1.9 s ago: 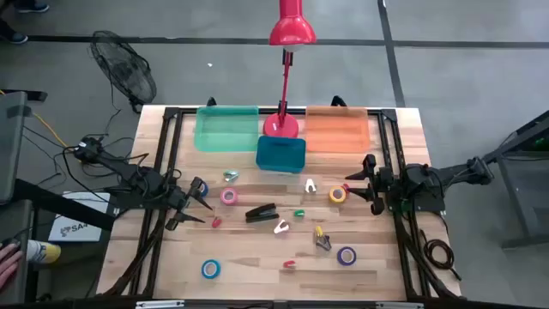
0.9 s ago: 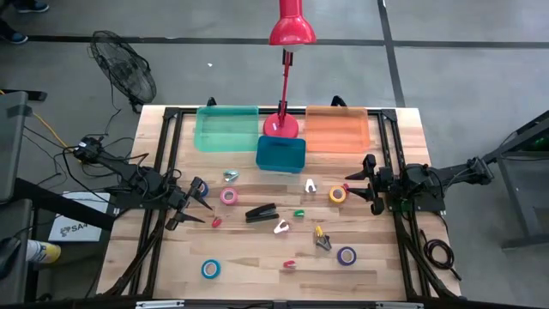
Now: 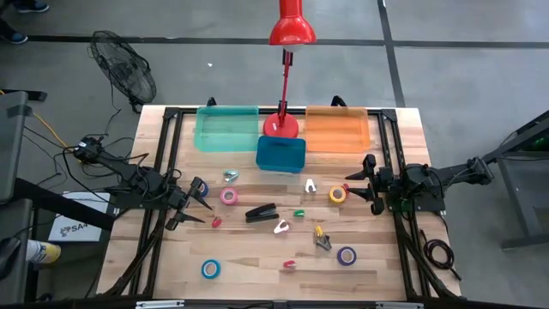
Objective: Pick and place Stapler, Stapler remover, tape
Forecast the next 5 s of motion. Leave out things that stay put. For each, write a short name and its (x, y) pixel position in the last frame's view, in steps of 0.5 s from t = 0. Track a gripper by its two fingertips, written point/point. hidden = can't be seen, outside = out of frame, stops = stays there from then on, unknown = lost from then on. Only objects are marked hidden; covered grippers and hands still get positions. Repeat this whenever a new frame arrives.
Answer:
robot's left gripper: (212, 211)/(205, 223) (216, 197)/(213, 209) (216, 197)/(213, 210) (214, 189)/(211, 202) (201, 148)/(204, 157) (202, 142)/(209, 152) (223, 129)/(232, 138) (246, 139)/(251, 149) (221, 142)/(229, 150) (203, 150)/(213, 155) (197, 164)/(207, 168)

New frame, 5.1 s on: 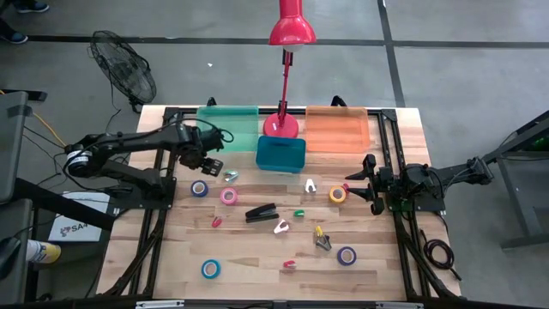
dark blue tape roll: (199, 188) (199, 188) (199, 188) (198, 188) (197, 188) hidden hidden hidden (212, 136) hidden hidden
robot's left gripper: (197, 166)/(206, 170) (191, 177)/(201, 182) (188, 181)/(198, 185) (187, 183)/(195, 187) (191, 185)/(192, 186) (202, 179)/(204, 179) (207, 152)/(209, 152) (207, 132)/(209, 133) (205, 131)/(208, 132) (205, 131)/(210, 133) (206, 150)/(212, 153)

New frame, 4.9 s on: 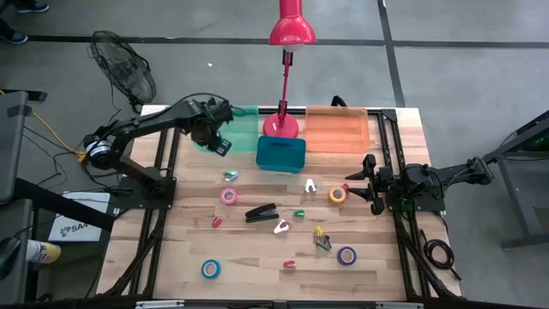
pink tape roll: (229, 197) (229, 197) (229, 197) (229, 197) (229, 197) (230, 193) (232, 174) (231, 148) (231, 135) stops
robot's left gripper: (207, 144)/(212, 147) (210, 162)/(216, 165) (215, 177)/(220, 181) (221, 186)/(227, 190) (220, 188)/(228, 195) (223, 194)/(224, 196) (225, 183)/(226, 184) (225, 144)/(226, 145) (224, 130)/(226, 131) stops

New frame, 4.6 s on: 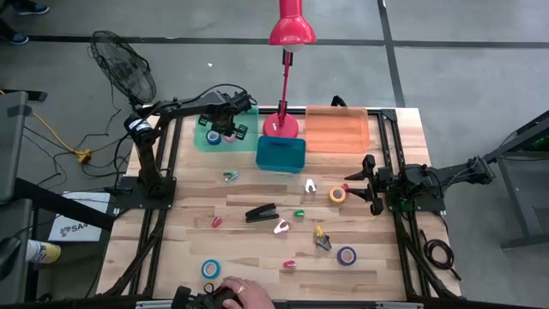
robot's left gripper: (222, 132)/(224, 133) (222, 134)/(224, 135) (217, 133)/(223, 136) (212, 132)/(220, 136) (205, 167)/(211, 173) (201, 204)/(206, 211) (199, 231)/(204, 238) (196, 250)/(200, 258) (201, 255)/(205, 263) (203, 259)/(206, 267) (206, 258)/(207, 260)

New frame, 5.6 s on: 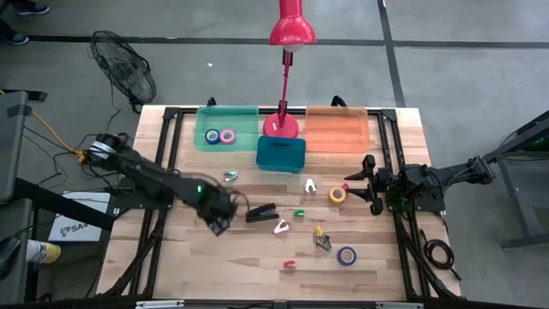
light blue tape roll: hidden (229, 171) (231, 137) (222, 124) (217, 119) (215, 122) (213, 124) (212, 125) (212, 125) (212, 125) hidden
robot's left gripper: (211, 215)/(212, 217) (228, 162)/(229, 163) (229, 129)/(230, 130) (213, 116)/(215, 117) (210, 118)/(212, 119) (208, 120)/(210, 121) (207, 121)/(212, 122) (206, 113)/(212, 116) (225, 104)/(230, 107) (240, 117)/(243, 122) (246, 132)/(251, 138)
robot's right gripper: (346, 190)/(344, 180) (346, 190)/(344, 180) (346, 190)/(344, 180) (346, 190)/(344, 180) (346, 190)/(344, 180) (346, 190)/(344, 180) (346, 190)/(344, 180) (346, 190)/(344, 180) (346, 190)/(344, 180) (351, 207)/(347, 197) (351, 206)/(347, 196)

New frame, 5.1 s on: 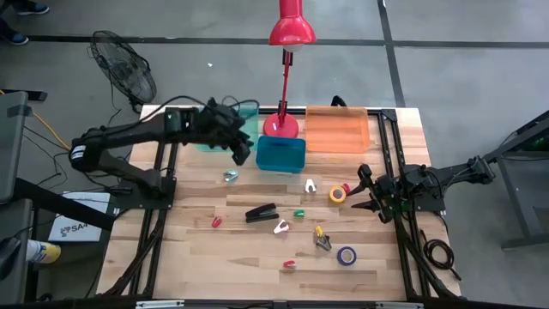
yellow tape roll: (337, 195) (337, 195) (337, 195) (337, 195) hidden hidden hidden (337, 195) (338, 196) (305, 189) (272, 182)
robot's left gripper: (249, 137)/(253, 142) (259, 150)/(263, 156) (256, 153)/(258, 161) (232, 172)/(232, 181) (215, 178)/(215, 188) (215, 178)/(215, 188) (213, 178)/(213, 187) (212, 178)/(212, 187) (212, 177)/(212, 187) (212, 176)/(213, 185) (217, 170)/(218, 180)
robot's right gripper: (351, 206)/(347, 196) (352, 199)/(347, 192) (379, 187)/(369, 180) (341, 170)/(339, 165) (320, 201)/(326, 197) (329, 206)/(337, 203) (329, 197)/(337, 194) (328, 201)/(336, 198) (331, 200)/(332, 200) (311, 203)/(312, 202) (261, 191)/(261, 190)

